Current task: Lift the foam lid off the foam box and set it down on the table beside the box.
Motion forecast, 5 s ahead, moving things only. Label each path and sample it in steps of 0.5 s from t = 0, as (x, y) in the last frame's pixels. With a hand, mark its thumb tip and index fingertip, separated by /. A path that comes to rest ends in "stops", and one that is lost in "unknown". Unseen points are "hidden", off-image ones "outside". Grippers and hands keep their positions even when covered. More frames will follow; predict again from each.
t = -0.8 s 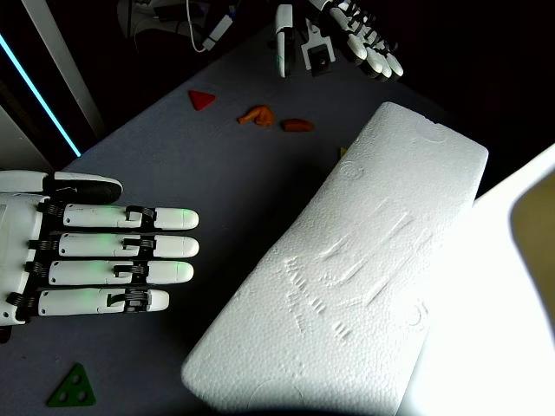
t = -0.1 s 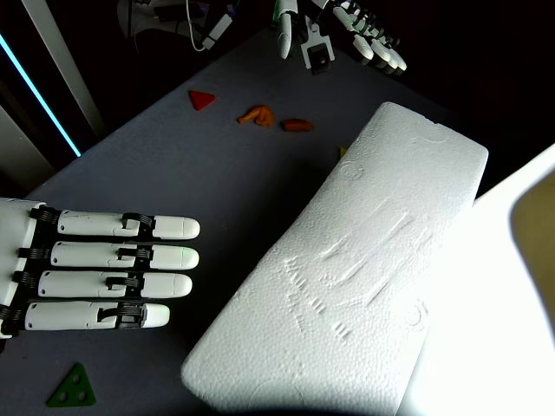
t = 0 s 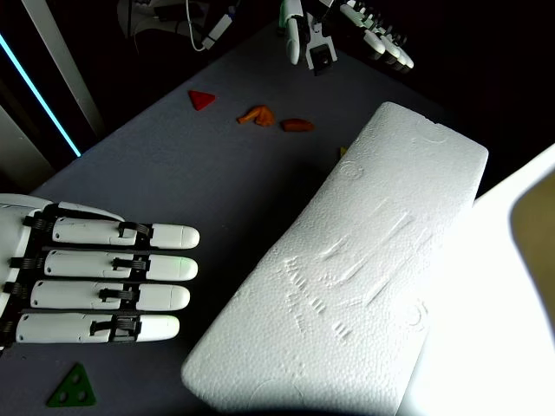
white foam lid: (349, 270) (349, 270) (349, 270) (349, 270) (349, 270) (349, 270) (349, 270) (349, 270) (351, 268) (355, 263) (355, 242)
left robot hand: (125, 223)/(199, 237) (143, 265)/(210, 321) (165, 316)/(214, 380) (178, 360)/(215, 414) (182, 375)/(214, 414) (191, 366)/(218, 414) (198, 359)/(222, 414) (205, 352)/(225, 414) (208, 348)/(230, 414) (209, 339)/(239, 414) (191, 310)/(252, 414)
right robot hand: (294, 63)/(382, 53) (323, 82)/(440, 61) (339, 100)/(453, 79) (351, 114)/(461, 95) (353, 125)/(458, 111) (349, 139)/(448, 123) (347, 146)/(441, 124) (344, 152)/(434, 125) (349, 148)/(436, 124) (355, 140)/(441, 115) (357, 110)/(448, 75)

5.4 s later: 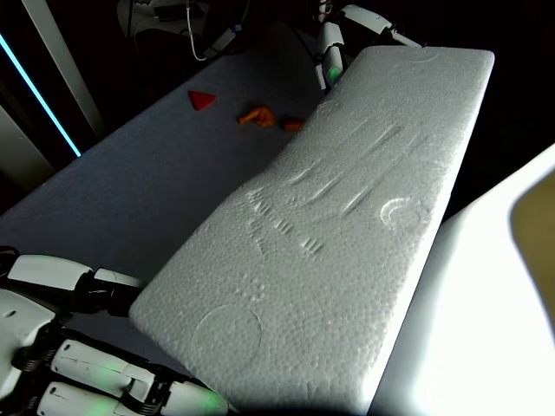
white foam lid: (331, 224) (293, 203) (258, 184) (243, 193) (229, 202) (224, 211) (232, 219) stops
left robot hand: (153, 293)/(227, 406) (111, 257)/(179, 355) (80, 238)/(144, 322) (75, 239)/(133, 316) (70, 240)/(123, 311) (67, 241)/(115, 309) (65, 242)/(111, 312) (64, 230)/(113, 276) (65, 214)/(117, 230) (65, 198)/(121, 185) (74, 194)/(134, 180)
right robot hand: (336, 90)/(428, 53) (312, 66)/(404, 23) (291, 47)/(380, 17) (274, 59)/(358, 41) (257, 72)/(336, 64) (248, 78)/(325, 82) (251, 74)/(332, 92) (258, 63)/(344, 71) (267, 50)/(359, 42) (276, 36)/(373, 12) (267, 39)/(365, 16)

